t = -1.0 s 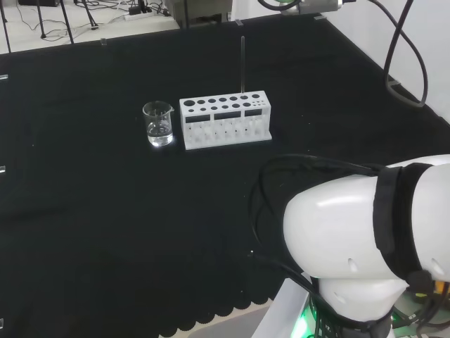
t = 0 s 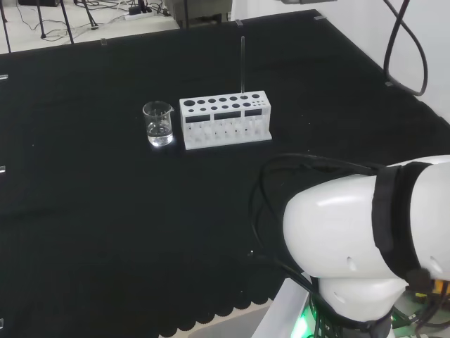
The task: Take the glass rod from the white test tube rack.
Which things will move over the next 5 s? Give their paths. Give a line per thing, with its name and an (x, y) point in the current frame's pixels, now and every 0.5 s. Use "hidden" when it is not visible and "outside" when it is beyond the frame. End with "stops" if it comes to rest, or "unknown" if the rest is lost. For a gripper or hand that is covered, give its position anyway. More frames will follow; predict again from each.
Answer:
robot's hand: outside outside outside outside outside outside outside (231, 14) (227, 30) (232, 35) (237, 44)

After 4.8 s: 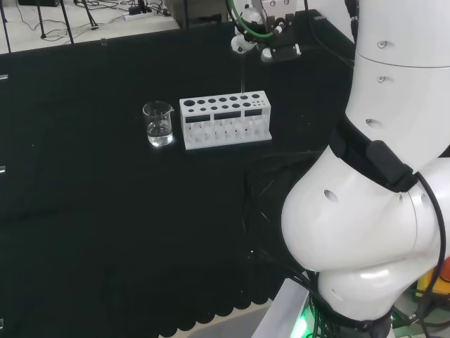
clear glass rod: (243, 83) (243, 83) (243, 83) (243, 83) (242, 81) (241, 66) (236, 46) (219, 28) (187, 21) (166, 25) (164, 26)
robot's hand: (233, 38) (242, 50) (234, 47) (235, 53) (241, 52) (239, 35) (240, 14) outside outside outside outside

